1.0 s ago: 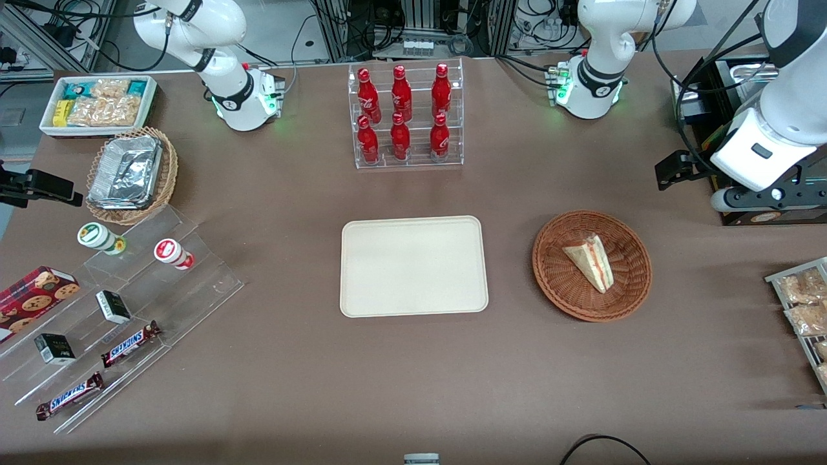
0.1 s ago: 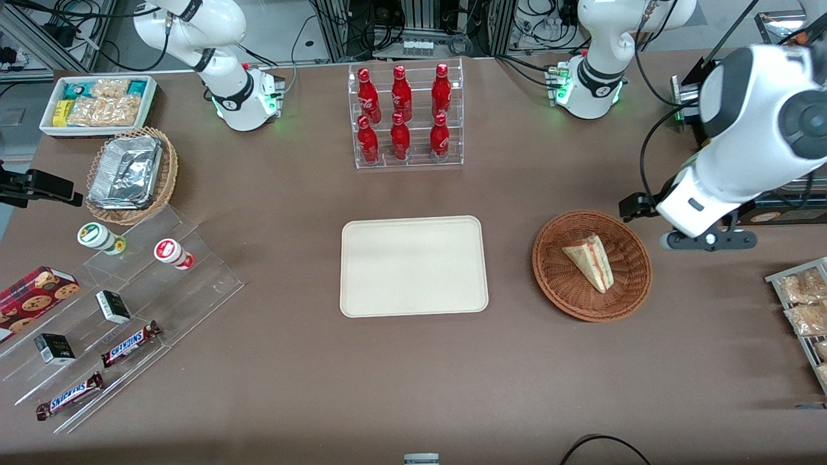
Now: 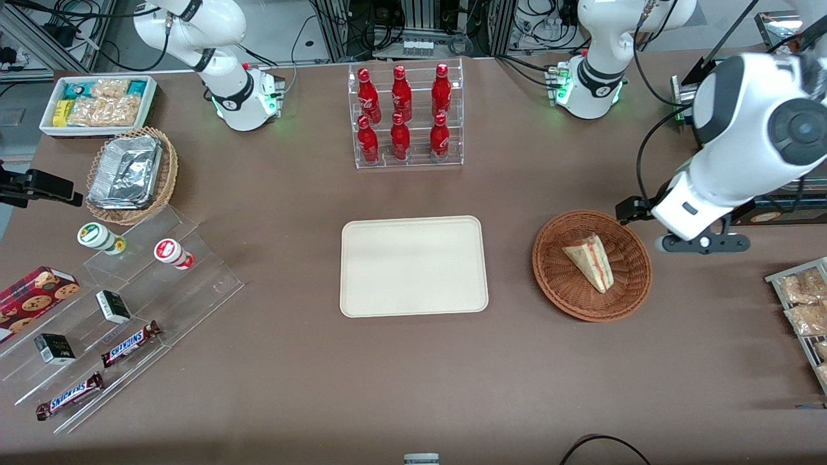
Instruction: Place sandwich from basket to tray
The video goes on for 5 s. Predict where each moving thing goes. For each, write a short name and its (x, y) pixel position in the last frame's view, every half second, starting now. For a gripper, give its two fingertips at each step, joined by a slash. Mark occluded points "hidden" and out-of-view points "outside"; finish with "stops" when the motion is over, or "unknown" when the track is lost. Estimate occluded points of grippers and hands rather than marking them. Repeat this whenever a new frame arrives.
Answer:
triangular sandwich: (591, 261) (591, 261) (591, 261) (591, 261) (591, 261) (591, 261) (593, 264) (574, 274) (508, 277) (458, 273) (428, 267)
gripper: (623, 221)/(670, 221) (604, 239)/(645, 236) (593, 249)/(627, 237) (590, 257)/(614, 234) (583, 264)/(603, 239) (579, 260)/(595, 242) (588, 251)/(596, 244) (572, 256)/(578, 253) (509, 260)/(515, 260) (457, 256)/(463, 255) (422, 251)/(428, 249)

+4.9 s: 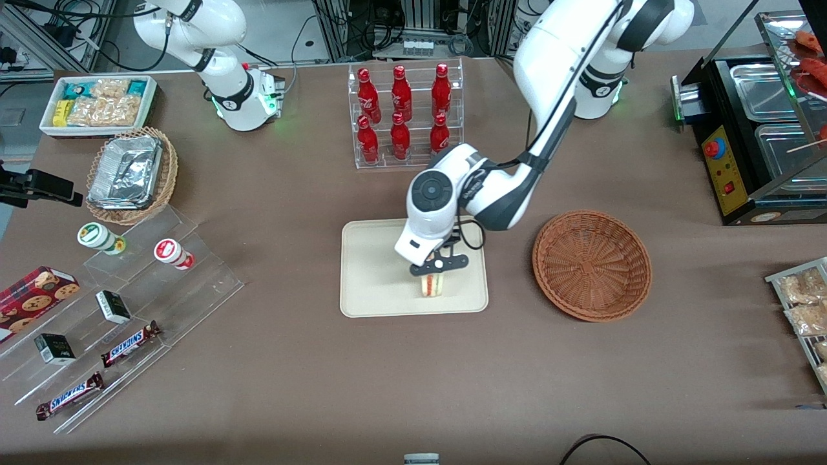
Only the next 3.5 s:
triangular sandwich: (432, 269) (419, 264) stops
gripper: (428, 252)/(435, 250) (414, 248)/(419, 246) (409, 250)/(414, 248) (395, 257)/(421, 248) (400, 251)/(438, 243) (464, 266)/(505, 256) (543, 261)/(588, 257) (597, 250)/(644, 252)

